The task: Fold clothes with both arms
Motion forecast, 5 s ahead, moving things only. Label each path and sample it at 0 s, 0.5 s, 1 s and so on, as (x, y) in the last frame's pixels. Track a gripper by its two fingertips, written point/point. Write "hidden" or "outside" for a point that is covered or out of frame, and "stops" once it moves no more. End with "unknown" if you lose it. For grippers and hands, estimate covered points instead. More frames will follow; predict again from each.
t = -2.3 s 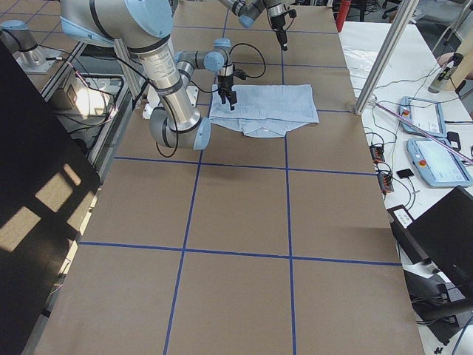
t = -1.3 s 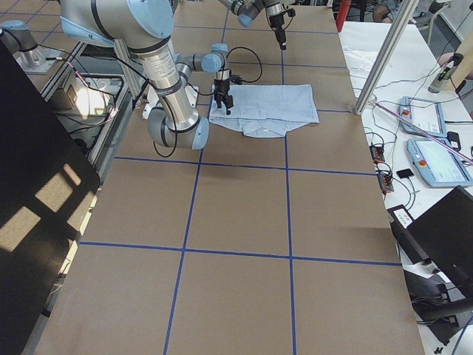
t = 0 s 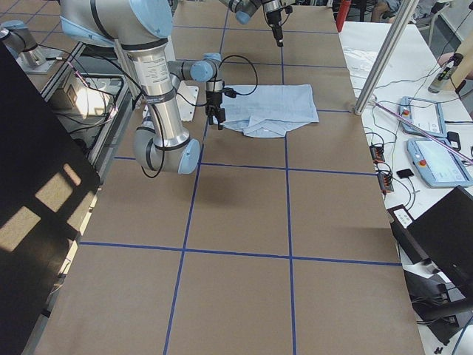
robot's left gripper: (280, 47)/(282, 48) (277, 44)/(278, 45) (273, 40)/(274, 41) stops
robot's right gripper: (212, 126)/(220, 130) (221, 119)/(229, 124) (231, 114)/(239, 120) (236, 117)/(244, 123) (239, 120)/(247, 126) (238, 114)/(246, 120) (235, 114)/(242, 120) (235, 118)/(242, 124) (240, 126)/(249, 132) (237, 131)/(247, 137) (234, 119)/(238, 127)

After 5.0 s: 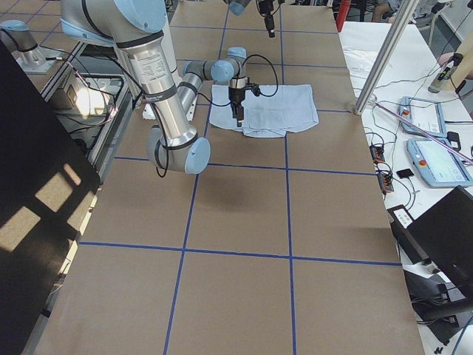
robot's left gripper: (272, 38)/(273, 38) (272, 38)/(273, 38) (272, 38)/(273, 38) (272, 38)/(274, 38) (273, 37)/(274, 37) (273, 36)/(274, 37) (268, 41)/(271, 40) (247, 62)/(252, 62) (222, 78)/(228, 79) (212, 84)/(218, 86) (212, 87)/(217, 89)
robot's right gripper: (235, 119)/(239, 127) (227, 110)/(220, 120) (226, 113)/(213, 119) (222, 117)/(208, 123) (219, 119)/(207, 125) (213, 122)/(212, 123) (214, 118)/(214, 118) stops

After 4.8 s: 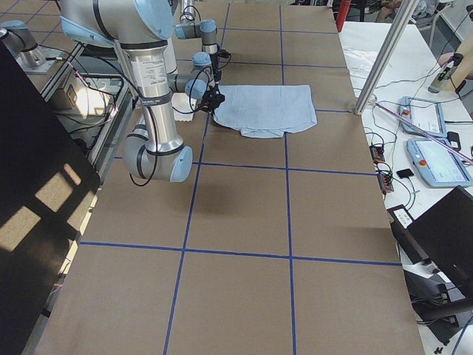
light blue shirt: (264, 109) (267, 109) (270, 109) (274, 109) (281, 109) (286, 109) (289, 109) stops
robot's left gripper: (211, 86)/(217, 88) (213, 88)/(215, 89) (217, 82)/(218, 82) (247, 66)/(247, 66) (278, 67)/(278, 67) (301, 71)/(301, 71) (309, 76)/(310, 76) (311, 73)/(316, 74) (309, 66)/(313, 68) (299, 54)/(299, 58) (300, 27)/(298, 31)
robot's right gripper: (213, 116)/(213, 116) (213, 116)/(213, 116) (217, 112)/(217, 112) (240, 102)/(240, 102) (271, 102)/(270, 102) (299, 104)/(299, 104) (308, 111)/(308, 111) (319, 109)/(312, 115) (324, 114)/(314, 125) (319, 140)/(314, 154) (318, 162)/(317, 179)

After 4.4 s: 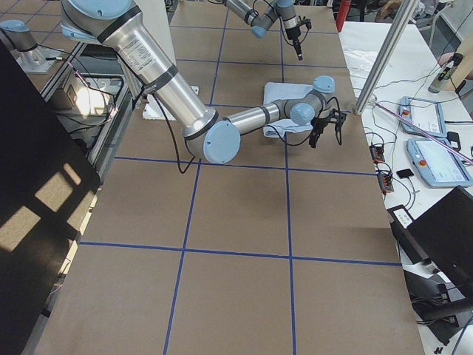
robot's left gripper: (300, 57)/(301, 60) (301, 34)/(299, 37) (299, 10)/(296, 13) outside/(289, 2) outside outside/(275, 0) outside stops
robot's right gripper: (320, 135)/(314, 148) (317, 158)/(316, 174) (314, 185)/(316, 205) (296, 217)/(299, 241) (282, 228)/(284, 254) (279, 233)/(281, 259) (272, 234)/(276, 260) (271, 227)/(274, 253) stops

